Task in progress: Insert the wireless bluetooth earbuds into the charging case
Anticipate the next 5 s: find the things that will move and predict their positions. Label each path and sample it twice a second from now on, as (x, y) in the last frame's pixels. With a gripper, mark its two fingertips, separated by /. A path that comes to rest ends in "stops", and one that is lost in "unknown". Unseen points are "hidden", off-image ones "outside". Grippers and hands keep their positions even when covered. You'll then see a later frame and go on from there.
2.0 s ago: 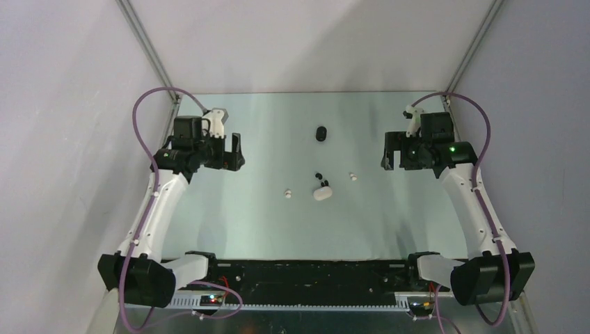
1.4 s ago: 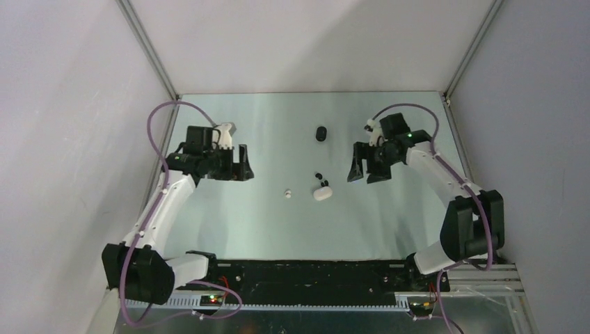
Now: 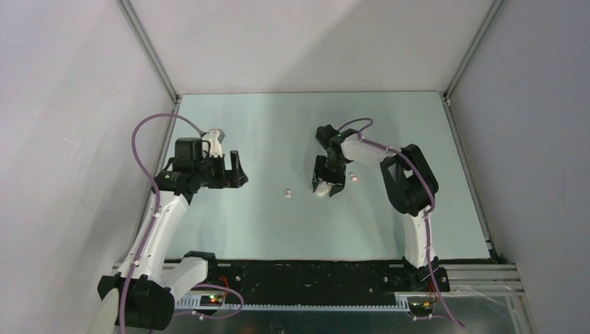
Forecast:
white charging case: (323, 189) (333, 188) (347, 187) (348, 187) (349, 186) (350, 185) (340, 173) (324, 156) (310, 142) stops
robot's left gripper: (223, 179)/(246, 178) (223, 178)/(245, 178) (224, 176)/(246, 175) (227, 168)/(249, 167) (228, 163)/(250, 162) (228, 162)/(250, 161) (234, 163)/(254, 162) (278, 138)/(293, 144) (297, 140)/(306, 148) (300, 143)/(306, 149) (303, 143)/(307, 147)
robot's right gripper: (315, 191)/(330, 195) (327, 187)/(344, 187) (338, 192)/(354, 184) (342, 191)/(356, 183) (344, 190)/(356, 183) (345, 191)/(356, 185) (349, 192)/(356, 187) (328, 165)/(334, 157) (309, 150)/(316, 141) stops

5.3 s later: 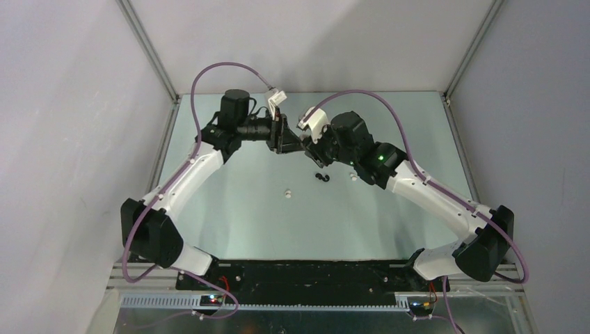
white charging case: (306, 143) (306, 143) (304, 143) (300, 148) (294, 152) (292, 151) (292, 151) (292, 150) (295, 148) (297, 150) hidden
robot's left gripper: (302, 142)/(307, 147) (303, 142)/(306, 146) (305, 144)/(305, 145) (295, 151)/(295, 154) (291, 152)/(291, 156) (289, 153)/(290, 157) (289, 154)/(290, 158) (289, 154)/(290, 157) (275, 147)/(285, 166) (270, 136)/(281, 151) (289, 143)/(295, 147)
robot's right gripper: (306, 152)/(313, 142) (305, 151)/(312, 141) (302, 156)/(314, 139) (308, 168)/(314, 144) (295, 172)/(296, 150) (298, 148)/(301, 133) (298, 147)/(300, 136) (298, 148)/(298, 146) (300, 142)/(300, 142) (309, 138)/(309, 138) (306, 141)/(306, 141)

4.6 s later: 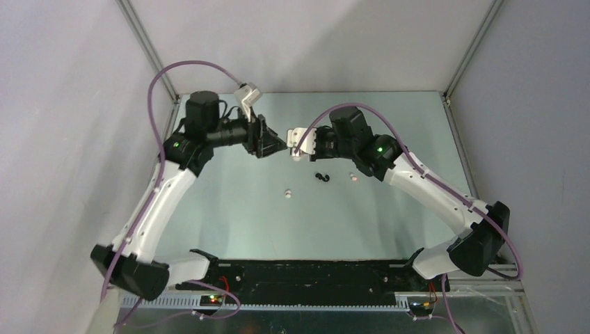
white charging case: (297, 151) hidden hidden hidden (297, 158) (289, 163) (285, 167) (280, 168) (271, 172) (252, 180) (246, 186)
robot's left gripper: (278, 135)/(287, 144) (292, 142)/(297, 145) (296, 146)/(300, 148) (296, 150)/(298, 150) (294, 153)/(296, 154) (284, 162)/(286, 164) (279, 165)/(281, 166) (277, 165)/(278, 167) (264, 170)/(266, 171) (244, 174)/(247, 175) (240, 186)/(243, 186)
robot's right gripper: (308, 140)/(308, 140) (306, 141)/(306, 141) (304, 140)/(304, 140) (304, 139)/(304, 139) (316, 156)/(318, 133) (341, 158)/(348, 148) (357, 176)/(362, 175) (358, 180)/(363, 179) (323, 176)/(325, 169) (298, 181)/(295, 174) (285, 186)/(280, 178)

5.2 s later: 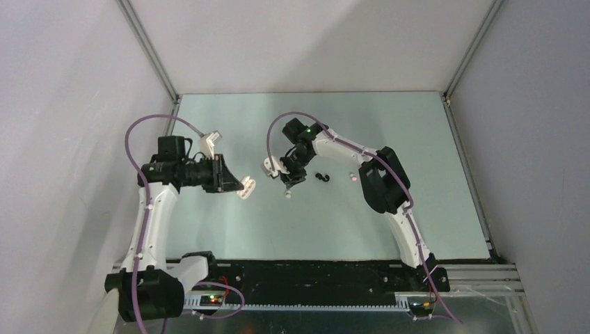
robot's right gripper: (287, 188)/(282, 181) (287, 193)/(281, 186) (288, 196)/(282, 189) (289, 196)/(283, 189) (291, 196)/(285, 190) (290, 195)/(288, 192) (292, 197)/(288, 193) (292, 198)/(288, 192) (295, 200)/(289, 191) (295, 197)/(290, 188) (289, 198)/(284, 190)

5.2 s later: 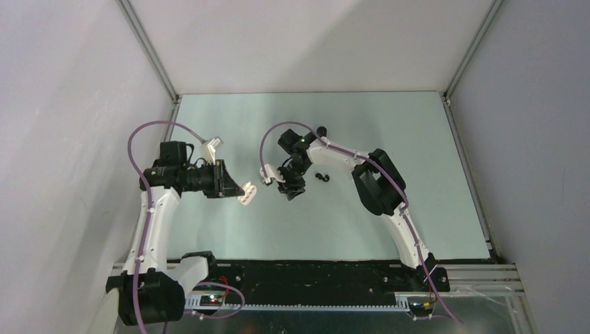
robot's right gripper: (289, 199)/(285, 191) (285, 193)/(280, 184) (286, 195)/(281, 187) (291, 200)/(286, 193) (295, 200)/(291, 195) (294, 186)/(291, 177) (297, 190)/(297, 184) (298, 191)/(298, 186) (297, 192)/(297, 188) (297, 195)/(297, 193) (301, 191)/(301, 191)

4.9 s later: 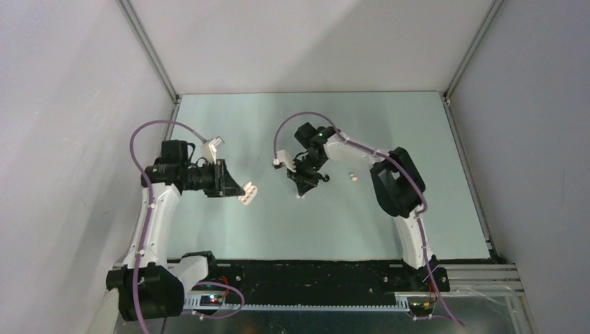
white charging case: (248, 194) (274, 169) (290, 171) hidden hidden hidden hidden hidden (291, 171) (291, 170) (285, 172)
white earbud: (300, 195) hidden hidden hidden hidden hidden hidden hidden hidden (296, 169) (289, 172)
robot's left gripper: (242, 192)/(244, 192) (268, 167)/(270, 168) (289, 166)/(291, 167) (294, 168)/(295, 170) (295, 169)/(296, 170) (295, 168)/(296, 170) (294, 168)/(296, 170) (295, 169)/(296, 170) (295, 169)/(296, 170) (287, 165)/(289, 167) (279, 169)/(280, 170)
robot's right gripper: (300, 194)/(300, 194) (311, 171)/(311, 171) (304, 167)/(304, 167) (302, 166)/(302, 166) (302, 171)/(302, 171) (303, 170)/(303, 170) (303, 169)/(303, 169) (304, 173)/(304, 172) (309, 173)/(306, 166) (354, 154)/(358, 147) (357, 179)/(357, 173)

